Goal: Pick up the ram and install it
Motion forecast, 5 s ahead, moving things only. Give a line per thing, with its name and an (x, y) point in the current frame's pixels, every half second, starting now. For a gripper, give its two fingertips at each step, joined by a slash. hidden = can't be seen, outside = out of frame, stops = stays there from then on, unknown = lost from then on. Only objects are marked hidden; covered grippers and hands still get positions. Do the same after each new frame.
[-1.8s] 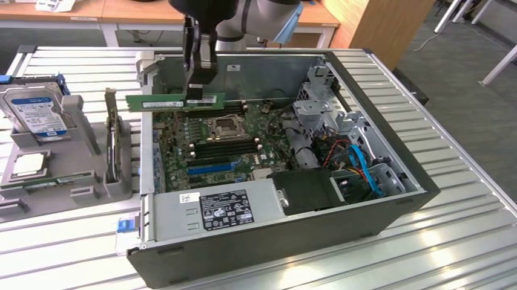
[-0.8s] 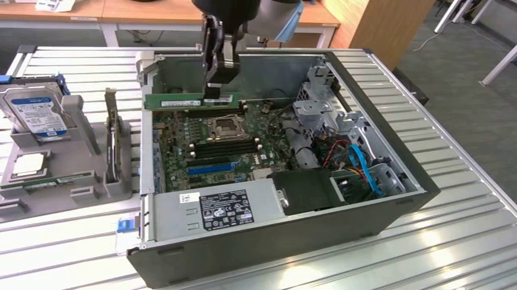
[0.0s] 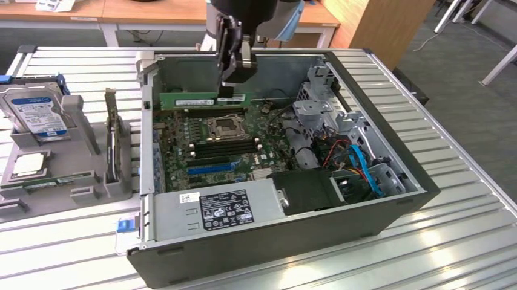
green RAM stick: (205, 101) (214, 100) (222, 100) (228, 100) (230, 99) (231, 99) (234, 100) (234, 100) (234, 99) (234, 97) (233, 94)
black robot gripper: (225, 97)/(226, 93) (233, 97)/(234, 93) (241, 97)/(242, 93) (247, 97)/(248, 93) (249, 97)/(250, 93) (250, 97)/(251, 93) (252, 97)/(253, 93) (253, 97)/(254, 93) (253, 96)/(253, 92) (252, 94)/(252, 90) (250, 90)/(251, 86)

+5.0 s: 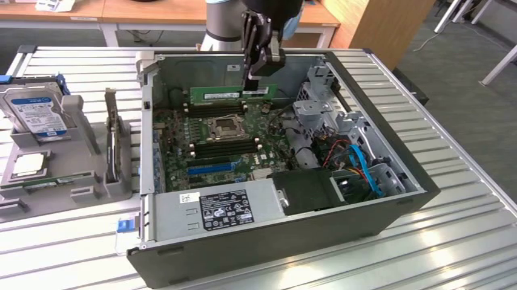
green RAM stick: (233, 94) (231, 89) (230, 85) (229, 81) (228, 81) (228, 83) (227, 87) (226, 91) (226, 94) stops
black robot gripper: (250, 90)/(251, 86) (248, 86)/(249, 82) (246, 81)/(247, 77) (245, 77)/(246, 73) (245, 77)/(246, 73) (244, 79)/(245, 75) (243, 83)/(244, 79) (243, 87)/(244, 83) (242, 91)/(243, 87) stops

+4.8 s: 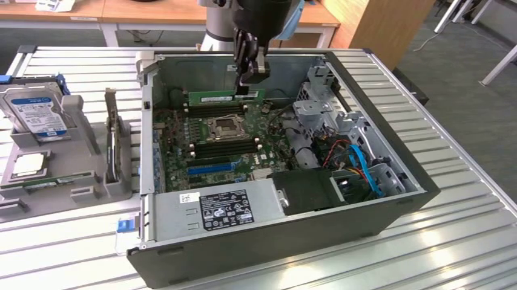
green RAM stick: (226, 98) (228, 98) (229, 98) (229, 98) (229, 101) (229, 103) (229, 104) (229, 104) (229, 104) (229, 106) (229, 108)
black robot gripper: (242, 94)/(242, 90) (243, 94)/(244, 90) (244, 94)/(245, 90) (245, 95)/(246, 91) (244, 97)/(245, 93) (244, 100)/(245, 96) (244, 101)/(245, 97) (244, 101)/(245, 97) (244, 101)/(245, 97) (244, 103)/(244, 99) (243, 106)/(244, 102)

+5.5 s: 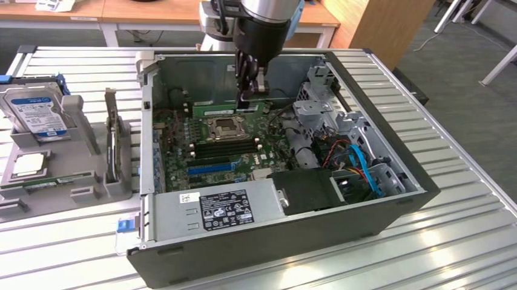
green RAM stick: (229, 111) (228, 114) (228, 118) (228, 121) (228, 125) (228, 127) (228, 130) (228, 132) stops
black robot gripper: (242, 109)/(243, 105) (242, 112)/(243, 108) (242, 115)/(242, 111) (241, 119)/(242, 115) (241, 122)/(241, 118) (240, 125)/(241, 121) (240, 127)/(241, 123) (239, 130)/(240, 126) stops

